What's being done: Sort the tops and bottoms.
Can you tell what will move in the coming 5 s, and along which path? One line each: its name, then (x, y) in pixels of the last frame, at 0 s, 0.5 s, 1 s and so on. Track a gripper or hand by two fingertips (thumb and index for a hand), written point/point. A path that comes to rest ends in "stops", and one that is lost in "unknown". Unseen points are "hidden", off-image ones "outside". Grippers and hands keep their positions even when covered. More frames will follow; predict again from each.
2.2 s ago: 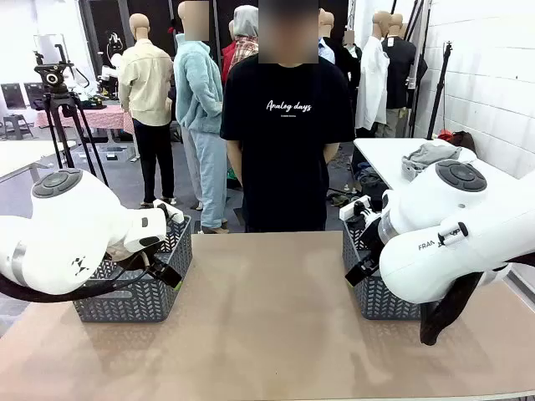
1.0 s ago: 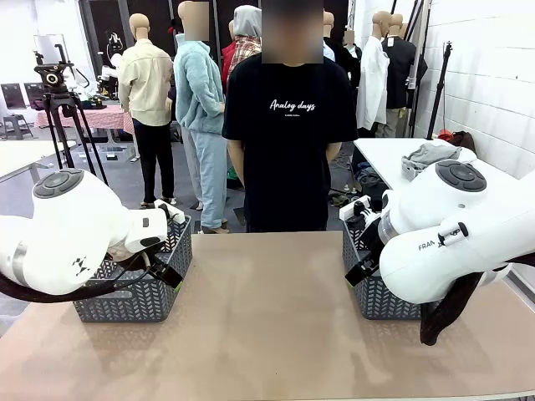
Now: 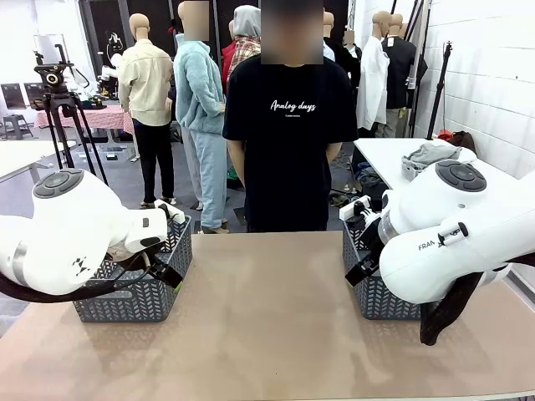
translucent plastic basket: (440, 170) (440, 170) (440, 170) (440, 170) (432, 168) (418, 163) (372, 169) (315, 177) (272, 176) (250, 183) (260, 221)
black garment: hidden hidden hidden hidden hidden (411, 168) (370, 175) (316, 182) (271, 181) (249, 187) (259, 227)
white garment: (447, 160) (447, 160) (447, 160) (447, 160) (440, 157) (429, 154) (371, 160) (304, 165) (272, 163) (265, 177) (276, 236)
gray garment: (434, 155) (434, 155) (434, 155) (434, 155) (426, 152) (414, 146) (370, 150) (316, 157) (283, 163) (274, 184) (282, 249)
hand on the left: outside outside outside (244, 221)/(239, 226) (269, 220)/(262, 225) (310, 213)/(301, 221) (300, 194)/(302, 208) (269, 174)/(282, 194) (233, 159)/(242, 181) (227, 150)/(231, 169) (259, 166)/(259, 178)
hand on the right: outside outside outside (392, 168)/(392, 176) (401, 152)/(397, 161) (390, 143)/(385, 152) (376, 145)/(379, 158) (356, 151)/(364, 168) (309, 154)/(309, 167) (277, 167)/(267, 178) (291, 217)/(278, 230)
robot's left gripper: (177, 287)/(152, 270) (177, 287)/(152, 270) (177, 287)/(152, 270) (177, 287)/(152, 270) (177, 287)/(152, 270) (177, 287)/(152, 270) (177, 287)/(152, 270) (177, 287)/(152, 270) (177, 287)/(152, 270) (178, 279)/(152, 262) (163, 247)/(137, 232)
robot's right gripper: (376, 265)/(350, 283) (376, 265)/(350, 283) (376, 265)/(350, 283) (376, 265)/(350, 283) (376, 265)/(350, 283) (376, 265)/(350, 283) (376, 265)/(350, 283) (376, 265)/(350, 283) (376, 265)/(350, 283) (374, 257)/(348, 277) (390, 218)/(361, 238)

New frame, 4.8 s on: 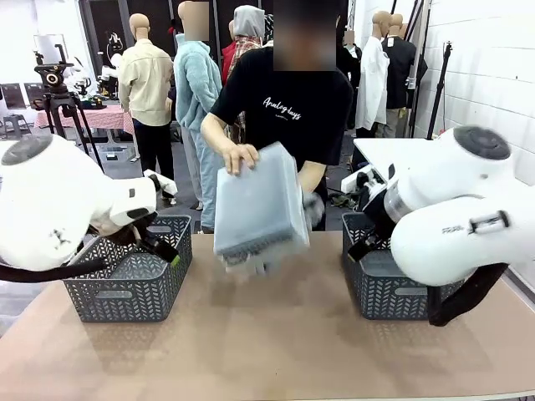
translucent plastic basket: (261, 205) (258, 246) (260, 249) (266, 181) (273, 114) (359, 149) (429, 159) stops
black garment: (259, 211) (258, 250) (259, 254) (257, 265) (255, 277) stops
white garment: (276, 221) (276, 259) hidden hidden (267, 280) stops
gray garment: (282, 231) (283, 276) (284, 280) (282, 286) (280, 292) stops
hand on the left: (257, 155)/(252, 167) (262, 182)/(269, 194) (263, 184)/(270, 195) (246, 132)/(249, 142) (229, 81)/(227, 89) (318, 140)/(327, 164) (294, 221)/(298, 230) (262, 226)/(258, 234) (256, 225)/(252, 232) (247, 224)/(244, 230) (239, 223)/(237, 228)
hand on the right: (293, 209)/(280, 221) (288, 230)/(276, 242) (272, 203)/(261, 215) (296, 172)/(282, 198) (321, 140)/(303, 181) (374, 141)/(380, 162) (398, 151)/(395, 168) (382, 173)/(378, 184) (359, 200)/(356, 204) (345, 214)/(346, 217) (330, 228)/(337, 231)
robot's left gripper: (174, 261)/(147, 245) (136, 227)/(111, 212) (113, 219)/(91, 204) (113, 220)/(92, 205) (113, 220)/(92, 205) (113, 220)/(92, 205) (113, 220)/(92, 205) (113, 220)/(92, 205) (113, 220)/(92, 205) (113, 220)/(92, 205) (122, 204)/(100, 187)
robot's right gripper: (379, 235)/(352, 256) (417, 194)/(384, 211) (434, 187)/(401, 201) stops

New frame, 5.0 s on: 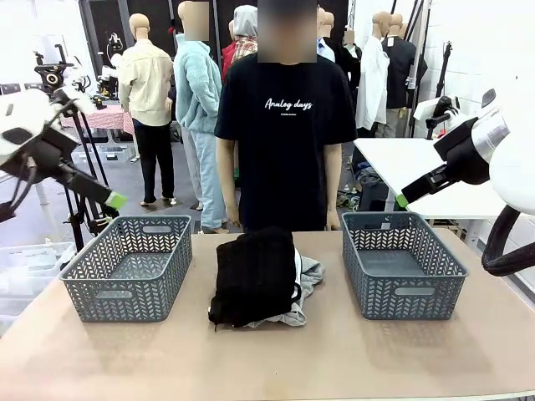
robot's left gripper: (122, 204)/(100, 187) (196, 222)/(173, 206) (217, 230)/(191, 217) (214, 227)/(188, 213) (267, 227)/(242, 209) (278, 243)/(251, 228) (280, 240)/(247, 234) (275, 253)/(243, 247) (274, 257)/(243, 252) (269, 260)/(252, 257) (262, 260)/(259, 259)

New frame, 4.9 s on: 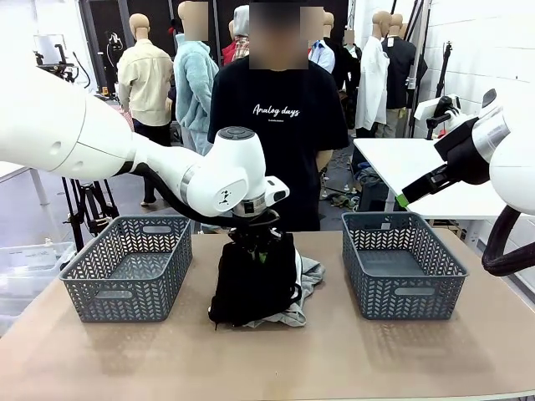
black garment: (255, 277) (255, 277) (248, 238) (267, 211) (276, 201) stops
hand on the right: outside outside outside outside outside outside outside (396, 167)/(414, 178) (388, 181)/(400, 194) (387, 183)/(399, 195) (383, 181)/(395, 198)
robot's left gripper: (263, 260)/(258, 259) (262, 259)/(260, 259) (269, 203)/(267, 203) (278, 153)/(276, 153) (271, 140)/(269, 140) stops

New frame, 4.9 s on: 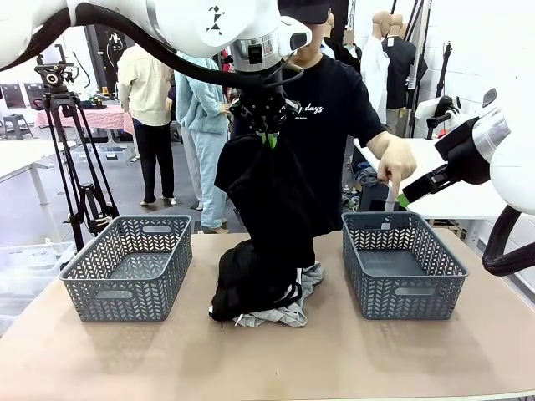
black garment: (274, 202) (275, 202) (306, 188) (360, 182) (384, 189) (383, 196) (384, 219) (389, 246) (394, 254) stops
robot's left gripper: (272, 144)/(269, 144) (272, 144)/(269, 144) (303, 124)/(301, 124) (375, 123)/(372, 123) (374, 118)/(371, 118) (380, 141)/(378, 141) (390, 180)/(387, 180) (391, 224)/(389, 224) (411, 239)/(409, 238) (396, 248)/(393, 247) (404, 246)/(392, 244)
robot's right gripper: (434, 187)/(401, 201) (477, 159)/(439, 171) (490, 157)/(451, 169) stops

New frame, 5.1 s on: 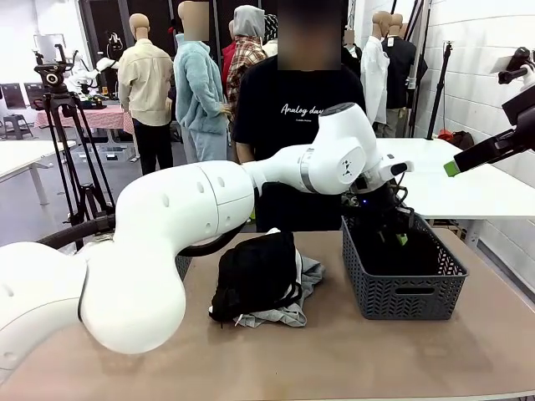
robot's left gripper: (405, 242)/(390, 240) (409, 231)/(379, 228) (410, 234)/(380, 230) (410, 234)/(380, 230) (387, 219)/(355, 216) (393, 171)/(358, 170) (390, 178)/(354, 178) (364, 176)/(330, 175) (277, 176)/(249, 170) (228, 227)/(194, 224) (178, 227)/(141, 227)

